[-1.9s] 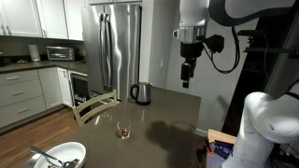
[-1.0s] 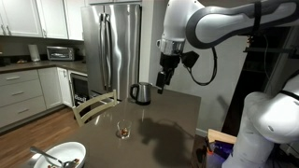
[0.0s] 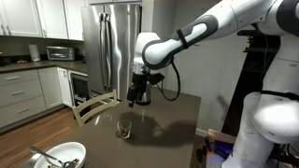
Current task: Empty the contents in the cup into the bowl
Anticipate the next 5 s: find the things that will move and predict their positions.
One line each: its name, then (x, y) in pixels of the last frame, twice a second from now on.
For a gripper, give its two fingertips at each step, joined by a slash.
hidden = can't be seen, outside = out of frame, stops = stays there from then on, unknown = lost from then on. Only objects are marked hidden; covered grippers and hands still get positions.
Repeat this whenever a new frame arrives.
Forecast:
clear glass cup: (124, 129) (124, 129) (124, 129) (124, 129) (124, 129) (124, 129) (124, 129) (123, 128) (117, 122) (104, 123) (90, 124)
brown food pieces: (124, 133) (124, 133) (124, 133) (124, 133) (124, 133) (124, 133) (125, 132) (124, 131) (118, 126) (105, 126) (91, 127)
gripper: (140, 101)/(132, 106) (138, 113)/(129, 119) (136, 117)/(128, 125) (137, 116)/(128, 122) (134, 115)/(125, 121) (132, 121)/(126, 125) (130, 123)/(128, 124) (128, 122)/(128, 122) (123, 116)/(122, 117) (111, 111)/(110, 111) (94, 118)/(94, 119)

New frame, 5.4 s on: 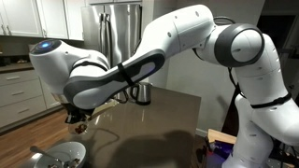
clear glass cup: (78, 126) hidden hidden hidden hidden hidden hidden hidden (58, 140) (57, 136) (55, 130)
brown food pieces: (80, 128) hidden hidden hidden hidden hidden hidden hidden (59, 134) (58, 130) (56, 124)
gripper: (84, 118)/(84, 119) (77, 117)/(76, 118) (68, 124)/(67, 125) (66, 125)/(65, 126) (64, 124)/(63, 125) (61, 130)/(60, 131) (69, 124)/(68, 126) (69, 128)/(69, 130) (63, 135)/(62, 136) (59, 132)/(58, 133) (57, 125)/(56, 127)

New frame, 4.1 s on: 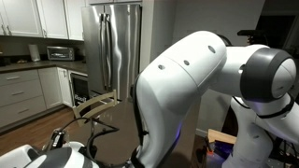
clear glass cup: (58, 140) (56, 134) (54, 129) (53, 129) (56, 137) (52, 143) (54, 137) (52, 129) (52, 124) (47, 134) (50, 137)
brown food pieces: (59, 134) (57, 128) (55, 122) (55, 123) (57, 131) (53, 138) (55, 131) (55, 128) (60, 155) (61, 161) hidden
gripper: (61, 135)/(60, 136) (59, 131)/(58, 132) (56, 123)/(56, 125) (56, 124)/(55, 125) (58, 133)/(58, 135) (53, 139)/(53, 140) (57, 131)/(56, 133) (55, 126)/(54, 127) (55, 120)/(55, 122) (50, 130)/(50, 131) (54, 132)/(53, 133)

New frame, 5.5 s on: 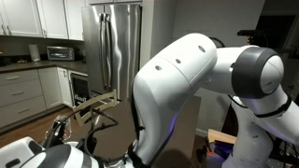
clear glass cup: (59, 129) (59, 123) (58, 118) (58, 115) (58, 117) (55, 129) (57, 131) (59, 133) (59, 124) (60, 110) (61, 106)
gripper: (62, 122)/(62, 123) (62, 119)/(61, 120) (61, 115)/(61, 116) (61, 112)/(61, 113) (61, 112)/(61, 113) (58, 125)/(58, 126) (60, 134)/(59, 135) (63, 134)/(62, 135) (60, 120)/(59, 121) (63, 108)/(62, 109) (65, 101)/(64, 102)

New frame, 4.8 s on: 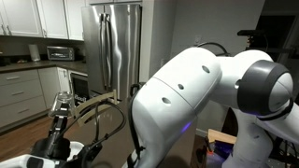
clear glass cup: (62, 105) (61, 108) (59, 114) (58, 122) hidden hidden hidden (103, 123) (108, 119) (112, 120) (115, 125)
gripper: (65, 103)/(64, 104) (65, 100)/(64, 101) (62, 110)/(61, 111) (62, 120)/(61, 121) (67, 121)/(67, 122) (77, 121)/(76, 122) (91, 124)/(90, 125) (105, 122)/(105, 123) (115, 115)/(114, 116) (118, 117)/(117, 117) (120, 122)/(120, 122)

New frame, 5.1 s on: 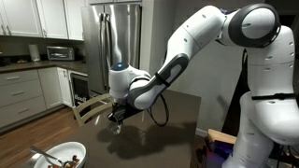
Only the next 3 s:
clear glass cup: (115, 126) (117, 127) (118, 129) stops
gripper: (121, 123)/(120, 123) (122, 124)/(121, 125) (125, 125)/(124, 126) (130, 122)/(125, 124) (134, 112)/(126, 116) (128, 101)/(118, 109) (122, 97)/(110, 108)

